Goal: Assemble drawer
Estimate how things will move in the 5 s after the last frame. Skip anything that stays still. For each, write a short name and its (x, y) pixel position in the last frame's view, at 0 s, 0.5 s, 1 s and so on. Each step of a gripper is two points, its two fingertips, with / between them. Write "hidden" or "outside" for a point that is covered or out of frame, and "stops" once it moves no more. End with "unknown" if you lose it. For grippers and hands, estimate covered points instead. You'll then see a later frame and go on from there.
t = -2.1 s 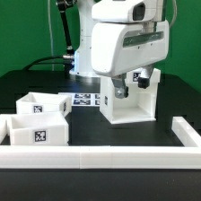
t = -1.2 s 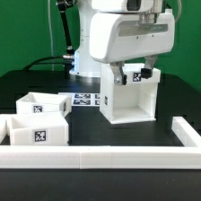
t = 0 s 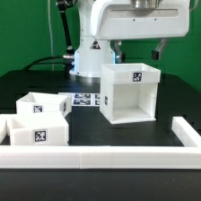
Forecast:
white drawer housing: (130, 93) (130, 93) (130, 93) (130, 93) (129, 93) (128, 93) (127, 93) (128, 97) (131, 105) (138, 114) (140, 114)
gripper: (124, 61)/(153, 59) (123, 61)/(152, 60) (132, 62)/(159, 61) (139, 69)/(164, 67) (140, 72)/(160, 71) (148, 71)/(151, 71) (149, 71)/(150, 71) (149, 76)/(150, 75) (156, 82)/(158, 81) (166, 89)/(168, 89) (169, 89)/(171, 89)

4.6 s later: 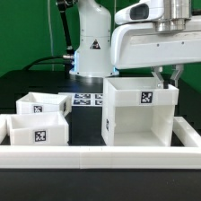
white drawer housing: (139, 116) (140, 113) (140, 111) (143, 110) (149, 110) (154, 112) (158, 116) (162, 119) stops
gripper: (167, 89)/(169, 89) (170, 89)/(172, 89) (169, 88)/(171, 88) (169, 88)/(171, 88) (165, 88)/(167, 88) (164, 88)/(165, 88) (166, 91)/(167, 91) (170, 97)/(171, 97) (170, 97)/(172, 97) (159, 83)/(184, 82) (151, 75)/(182, 72)

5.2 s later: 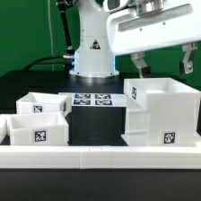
white drawer with knob: (38, 131) (38, 131) (38, 131) (38, 131) (38, 131) (38, 131) (38, 131) (38, 131) (38, 130) (45, 119) (48, 108)
gripper: (147, 76)/(182, 73) (134, 78)/(171, 74) (111, 73)/(145, 70) (58, 83)/(92, 80) (54, 93)/(87, 89) (46, 106)/(77, 102) (43, 122)/(74, 118) (42, 131)/(72, 127) (53, 129)/(61, 128) (64, 122)/(66, 121) (64, 102)/(66, 101)

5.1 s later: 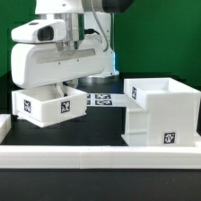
white drawer with knob: (49, 105) (51, 107) (63, 111) (69, 114) (81, 118) (98, 122) (104, 124) (108, 126) (110, 130) (116, 132) (118, 132)
gripper: (63, 102)/(64, 101) (62, 103)/(63, 102) (67, 107)/(67, 106) (71, 109)/(72, 109) (74, 111)/(74, 110) (87, 115)/(87, 115) (93, 118)/(93, 118) (96, 121)/(96, 120) (97, 124)/(97, 124) (103, 126)/(103, 125) (105, 126)/(104, 125)

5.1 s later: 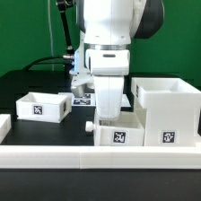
white drawer with knob: (118, 132) (113, 132) (102, 132) (100, 132) (105, 133) (118, 134) (117, 134) (117, 135) (118, 135) stops
gripper: (104, 126)/(104, 125) (100, 126)/(100, 125) (84, 126)/(84, 126) (95, 128)/(95, 127) (95, 128)/(95, 128) (105, 129)/(105, 128) stops

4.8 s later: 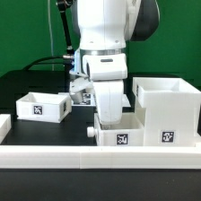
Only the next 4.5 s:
white drawer with knob: (119, 134) (119, 135) (110, 136) (108, 136) (109, 136) (114, 136) (115, 137) (118, 137) stops
gripper: (105, 129)/(105, 128) (105, 130)/(105, 129) (101, 130)/(101, 129) (101, 130)/(101, 130) (101, 131)/(101, 130) (103, 131)/(103, 130) (103, 132)/(103, 131) (108, 132)/(108, 131) stops

